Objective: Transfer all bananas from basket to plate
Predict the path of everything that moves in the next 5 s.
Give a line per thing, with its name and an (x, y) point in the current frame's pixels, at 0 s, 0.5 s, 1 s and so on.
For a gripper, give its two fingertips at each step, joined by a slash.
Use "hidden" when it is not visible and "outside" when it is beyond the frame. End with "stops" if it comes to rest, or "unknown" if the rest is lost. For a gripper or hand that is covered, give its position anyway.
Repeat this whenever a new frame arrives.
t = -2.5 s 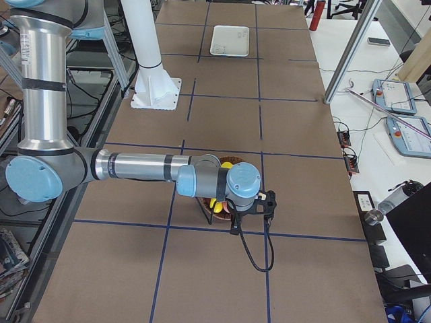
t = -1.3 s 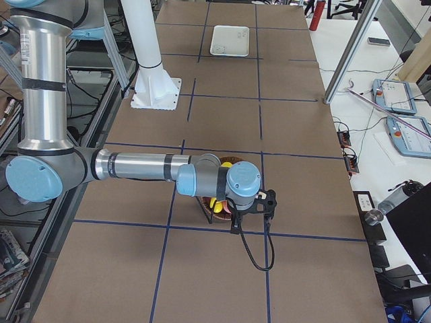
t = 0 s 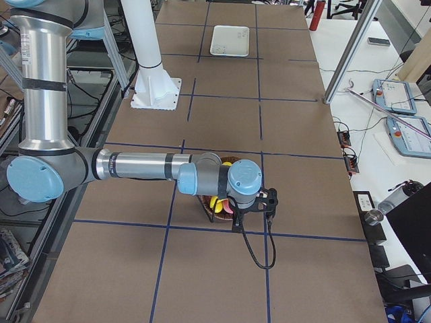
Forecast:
curved yellow banana: (232, 196) (232, 196) (232, 196) (232, 196) (232, 196) (232, 196) (232, 196) (232, 195) (232, 194) (240, 179) (256, 151)
robot's right gripper: (240, 201)/(237, 225) (244, 195)/(241, 220) (248, 180)/(249, 203) (235, 183)/(240, 204) (223, 185)/(228, 206) (223, 181)/(228, 201) (223, 184)/(228, 204) (223, 187)/(226, 206) (224, 191)/(225, 200) (227, 191)/(229, 200) (246, 159)/(248, 168)

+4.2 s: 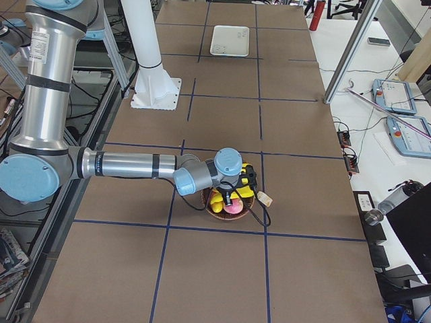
curved yellow banana: (232, 194) (247, 166) (263, 139) (260, 106) (257, 81) (251, 71) (245, 61) (242, 55) (240, 54) (241, 52) (242, 48)
robot's left gripper: outside outside outside outside/(254, 2) (256, 21)/(260, 21) (252, 39)/(259, 36) (245, 50)/(253, 44) (243, 58)/(250, 52) (244, 60)/(250, 56) stops
robot's right gripper: (224, 191)/(226, 200) (232, 182)/(234, 192) (254, 137)/(257, 146) (255, 100)/(257, 108) (245, 75)/(246, 82) (235, 63)/(236, 70) (231, 58)/(232, 66) (228, 54)/(229, 61) (227, 53)/(228, 61) (226, 49)/(228, 60) (225, 45)/(228, 62)

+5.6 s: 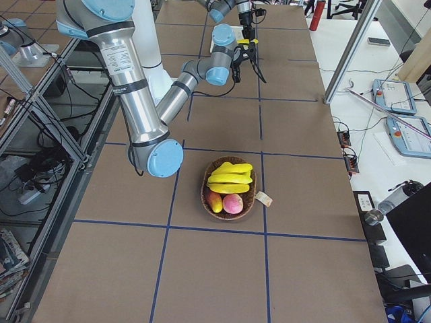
curved yellow banana: (244, 42) (237, 30) (236, 27) (236, 26) (236, 27) (236, 30) stops
robot's left gripper: (249, 48)/(251, 48) (244, 33)/(245, 34) (238, 28)/(239, 30) (239, 27)/(240, 29) (242, 27)/(243, 30) (242, 26)/(243, 31) (241, 23)/(243, 30) (242, 20)/(244, 26) stops
robot's right gripper: (238, 63)/(239, 80) (242, 81)/(242, 97) (244, 87)/(244, 104) (244, 87)/(244, 104) (244, 87)/(245, 104) (245, 89)/(245, 106) (245, 111)/(246, 128) (237, 140)/(240, 157) (233, 155)/(235, 172) (230, 158)/(232, 174) (227, 163)/(229, 178)

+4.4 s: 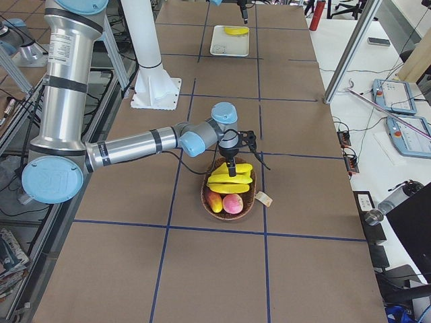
robot's right gripper: (230, 158)/(233, 175) (228, 161)/(231, 177) (223, 167)/(225, 182) (222, 169)/(224, 183) (221, 171)/(223, 182) (221, 173)/(222, 184) stops

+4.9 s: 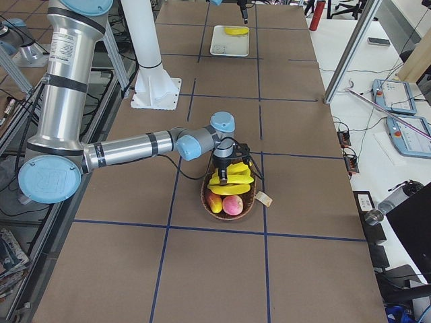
long yellow banana: (232, 179) (232, 179) (232, 179) (235, 161) (240, 129) (243, 100) (238, 84) (233, 68) (230, 62) stops
robot's left gripper: (243, 19)/(245, 24) (243, 19)/(245, 24) (243, 19)/(245, 24) (243, 19)/(245, 24) (245, 19)/(247, 24) (254, 26)/(257, 29) (254, 36)/(259, 35) (248, 45)/(256, 40) (237, 58)/(245, 52) (231, 63)/(239, 57) (231, 65)/(236, 61)
robot's right gripper: (221, 176)/(222, 185) (221, 175)/(222, 184) (222, 176)/(222, 183) (222, 166)/(222, 173) (229, 133)/(231, 140) (234, 93)/(235, 100) (229, 73)/(230, 79) (223, 64)/(223, 70) (220, 60)/(220, 67) stops

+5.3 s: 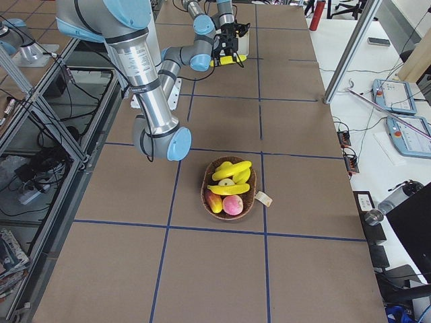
long yellow banana: (228, 61) (234, 55) (241, 49) (240, 42) (237, 35) stops
robot's left gripper: (231, 65)/(234, 62) (231, 64)/(234, 62) (242, 56)/(244, 55) (245, 43)/(247, 43) (238, 33)/(240, 35) (237, 32)/(239, 34) (237, 29)/(241, 34) stops
robot's right gripper: (219, 58)/(220, 65) (219, 52)/(220, 68) (222, 55)/(223, 71) (229, 68)/(229, 84) (237, 80)/(236, 95) (238, 82)/(237, 97) (240, 83)/(239, 98) (240, 101)/(240, 116) (233, 133)/(236, 148) (229, 151)/(233, 167) (226, 159)/(229, 175)

